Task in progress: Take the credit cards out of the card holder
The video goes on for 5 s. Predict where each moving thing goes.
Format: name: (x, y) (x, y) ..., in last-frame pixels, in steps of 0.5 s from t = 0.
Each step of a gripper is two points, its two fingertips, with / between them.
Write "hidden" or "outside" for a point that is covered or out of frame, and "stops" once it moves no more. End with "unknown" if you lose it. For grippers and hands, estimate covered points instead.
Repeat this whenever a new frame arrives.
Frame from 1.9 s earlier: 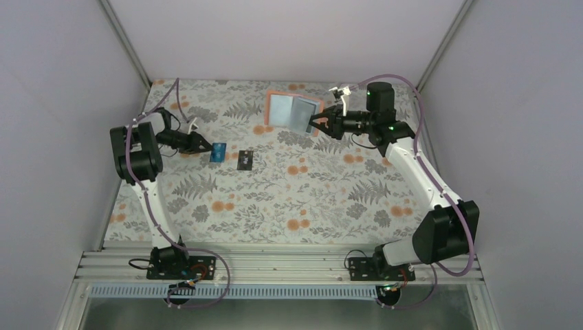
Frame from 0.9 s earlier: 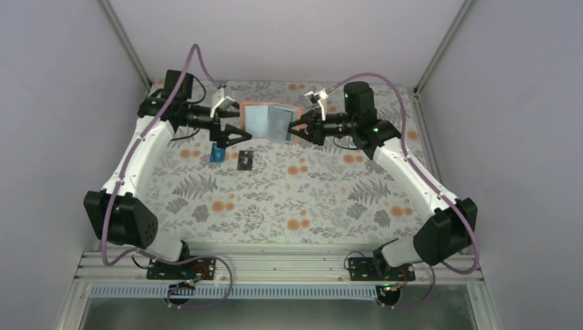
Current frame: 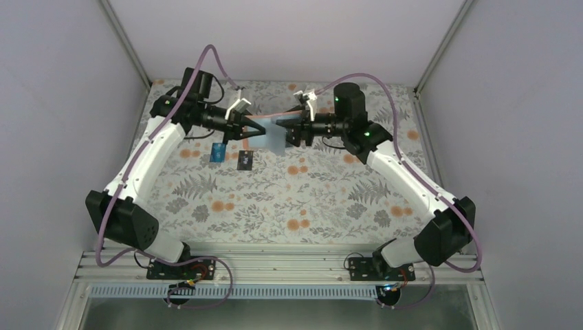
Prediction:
orange card holder with clear sleeves: (272, 131) (269, 129) (267, 128) (270, 126) (272, 125) (272, 123) (272, 121) stops
robot's left gripper: (266, 129)/(266, 131) (263, 124)/(263, 125) (258, 121)/(258, 122) (236, 92)/(242, 107) (271, 121)/(273, 129) (265, 119)/(266, 125) (267, 126)/(268, 131) (268, 129)/(268, 130) (260, 122)/(260, 123) stops
robot's right gripper: (271, 131)/(277, 119) (257, 143)/(267, 118) (268, 130)/(269, 127) (293, 111)/(295, 110) (273, 118)/(275, 117) (270, 124)/(271, 122) (271, 124)/(272, 122) (273, 127)/(275, 121) (279, 129)/(280, 124) stops

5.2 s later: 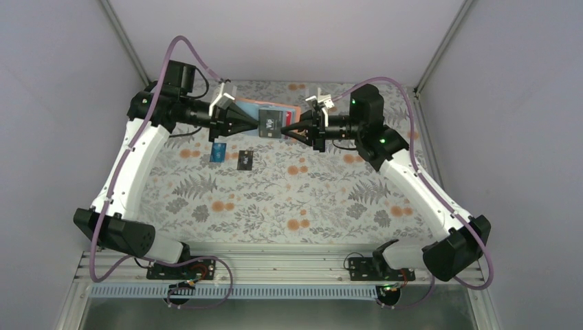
orange card holder with clear sleeves: (269, 119) (271, 119) (274, 119) (275, 119) (275, 120) (278, 119) (281, 119) (283, 120) (284, 121) (279, 124) (278, 127)
black VIP credit card: (270, 123) (271, 123) (272, 123) (273, 123) (269, 123) (264, 121) (269, 126) (274, 129) (281, 128) (283, 132) (282, 134)
robot's left gripper: (257, 124)/(257, 125) (260, 120)/(259, 130) (265, 123)/(265, 124) (265, 124)/(265, 125) (262, 123)/(262, 124) (253, 116)/(253, 117) (268, 125)/(268, 126) (271, 108)/(270, 118) (263, 90)/(264, 123) (255, 105)/(259, 133) (265, 124)/(264, 131)
robot's right gripper: (282, 129)/(283, 127) (285, 129)/(285, 127) (285, 130)/(286, 127) (287, 129)/(288, 127) (289, 130)/(289, 127) (295, 128)/(295, 126) (295, 129)/(296, 127) (295, 130)/(296, 127) (296, 131)/(296, 129) stops

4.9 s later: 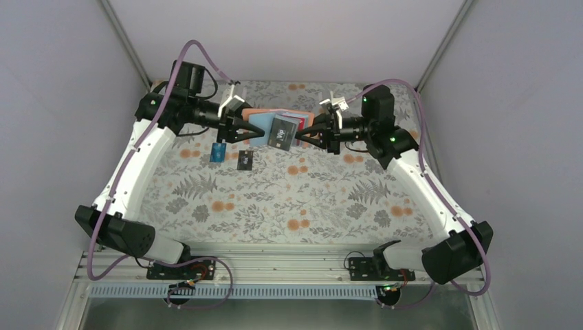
orange card holder with clear sleeves: (278, 128) (275, 124) (272, 121) (270, 117) (274, 111) (270, 118) (270, 125) stops
black VIP credit card: (282, 134) (281, 130) (279, 126) (278, 122) (280, 114) (274, 122) (274, 129) stops
robot's left gripper: (265, 121)/(264, 133) (258, 120)/(258, 122) (257, 119)/(257, 121) (235, 96)/(240, 108) (253, 98)/(255, 112) (265, 114)/(265, 119) (265, 124)/(265, 125) (263, 126)/(263, 127) (259, 124)/(259, 125) (258, 124)/(258, 125) (262, 121)/(262, 122)
robot's right gripper: (295, 135)/(295, 133) (294, 140)/(295, 123) (288, 133)/(288, 126) (287, 126)/(287, 125) (288, 120)/(289, 119) (284, 128)/(284, 127) (282, 134)/(282, 132) (283, 136)/(284, 130) (284, 134)/(284, 131) (285, 137)/(285, 133) (283, 133)/(283, 126)

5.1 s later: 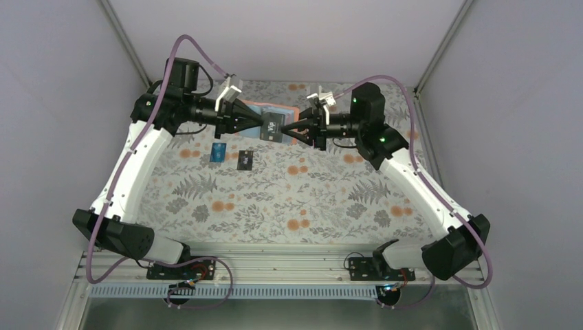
orange card holder with clear sleeves: (269, 122) (269, 124) (268, 131) (269, 133) (271, 133) (272, 133) stops
black VIP credit card: (271, 127) (271, 128) (273, 134) (275, 137) stops
robot's left gripper: (263, 121)/(263, 122) (260, 122)/(260, 123) (258, 125)/(258, 126) (261, 125)/(260, 134) (266, 127)/(265, 135) stops

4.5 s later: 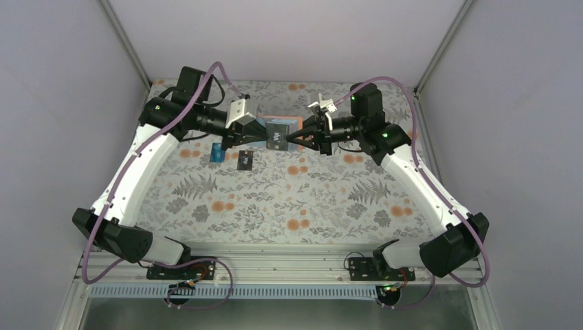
orange card holder with clear sleeves: (275, 132) (276, 132) (276, 131) (276, 131) (278, 130) (280, 128) (280, 125) (280, 122) (290, 113) (302, 107) (301, 109)
black VIP credit card: (278, 137) (278, 136) (278, 135) (279, 134) (280, 134) (279, 132) (272, 128) (266, 124) (252, 117) (244, 132) (247, 147)
robot's left gripper: (267, 133)/(267, 137) (267, 132)/(267, 134) (266, 132)/(266, 136) (267, 132)/(267, 133) (272, 130)/(272, 135) (274, 134)/(274, 136) (266, 129)/(266, 131) (260, 128)/(260, 129) (244, 117)/(245, 119) (238, 134)/(238, 134) (244, 154)/(244, 154)
robot's right gripper: (287, 138)/(287, 136) (287, 137)/(287, 134) (287, 137)/(287, 135) (287, 137)/(287, 134) (289, 137)/(289, 135) (291, 138)/(291, 135) (291, 141)/(290, 133) (294, 133)/(294, 131) (304, 126)/(305, 124) (316, 116)/(317, 115) (315, 118)/(316, 117)

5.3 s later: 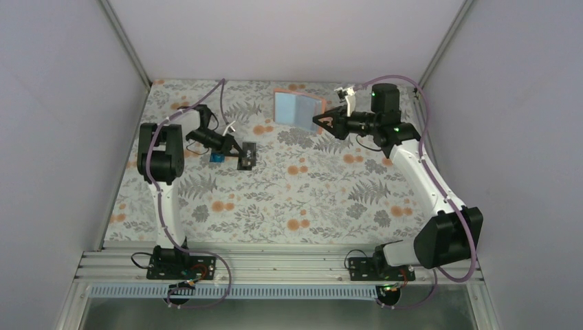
orange card holder with clear sleeves: (300, 110) (299, 110) (298, 112) (295, 114) (284, 124) (281, 126) (281, 124) (277, 126) (274, 128) stops
robot's left gripper: (244, 156)/(245, 155) (244, 158)/(244, 158) (241, 158)/(244, 157) (237, 120)/(245, 128) (255, 112)/(259, 134) (267, 121)/(268, 124) (272, 128)/(272, 130) (273, 122)/(272, 134) (273, 111)/(275, 133) (274, 121)/(275, 123) (272, 126)/(272, 128)
robot's right gripper: (315, 118)/(315, 117) (314, 119)/(315, 118) (314, 119)/(315, 118) (312, 122)/(313, 121) (303, 130)/(303, 129) (300, 132)/(301, 131) (294, 124)/(297, 118) (281, 127)/(282, 125) (278, 128)/(278, 127) (281, 134)/(284, 126) (299, 129)/(303, 119)

